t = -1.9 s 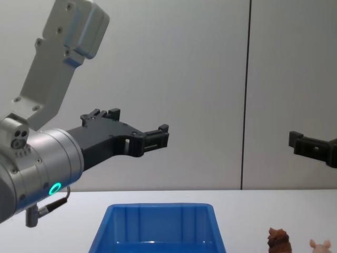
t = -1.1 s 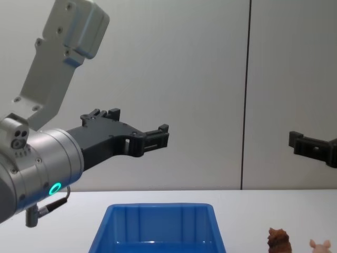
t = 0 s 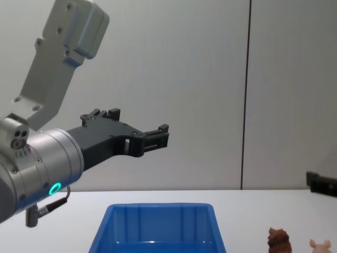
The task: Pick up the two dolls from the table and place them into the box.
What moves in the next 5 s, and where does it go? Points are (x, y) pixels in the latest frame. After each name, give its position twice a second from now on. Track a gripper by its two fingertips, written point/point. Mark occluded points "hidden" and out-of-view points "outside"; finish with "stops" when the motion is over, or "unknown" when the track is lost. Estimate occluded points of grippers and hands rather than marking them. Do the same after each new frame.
pink toy pig: (322, 251) (322, 251) (322, 251) (322, 251) (322, 247) (322, 235) (321, 222) (306, 211) (259, 204) (213, 196) hidden
right gripper: (311, 178)/(336, 164) (315, 211)/(336, 197) (315, 240)/(336, 225) (312, 252)/(336, 238) outside outside outside (297, 220)/(313, 213) (251, 213)/(268, 205) (205, 206)/(224, 197) (183, 210)/(213, 196)

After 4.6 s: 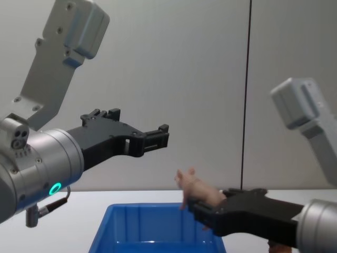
brown toy lion: (280, 247) (280, 247) (280, 247) (280, 247) (280, 247) (280, 247) (280, 247) (276, 236) (271, 221) (252, 199) (205, 198)
right gripper: (193, 204)/(212, 195) (180, 212)/(213, 196) (188, 215)/(231, 196) (225, 213)/(271, 196) (253, 229)/(301, 214) (260, 249)/(310, 238) outside outside (269, 231)/(284, 224) (253, 215)/(269, 208) (212, 205)/(230, 197)

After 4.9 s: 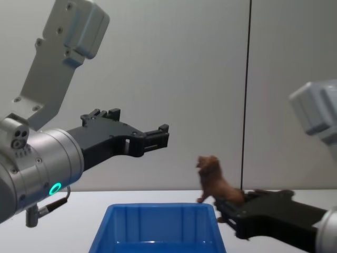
brown toy lion: (218, 186) (153, 250) (147, 250) stops
left gripper: (115, 113)/(164, 130) (115, 113)/(164, 130) (115, 113)/(164, 130) (115, 113)/(164, 130) (111, 117)/(160, 133) (90, 136)/(139, 150) (68, 155)/(117, 167) (39, 183)/(89, 193) (18, 214)/(68, 223) (3, 244)/(53, 252) outside
right gripper: (220, 203)/(235, 196) (181, 213)/(207, 203) (179, 216)/(221, 199) (207, 207)/(253, 191) (235, 202)/(283, 189) (241, 201)/(291, 188) (248, 200)/(298, 188) stops

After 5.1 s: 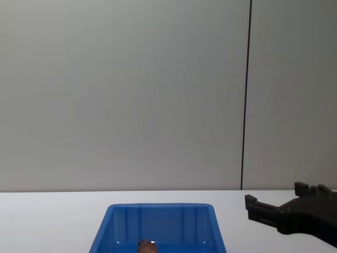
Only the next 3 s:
round blue toy: hidden hidden hidden (56, 222) (102, 191) hidden hidden
left gripper: outside outside outside (51, 208)/(68, 210) (96, 176)/(114, 179) (123, 167)/(150, 175) (136, 165)/(170, 177)

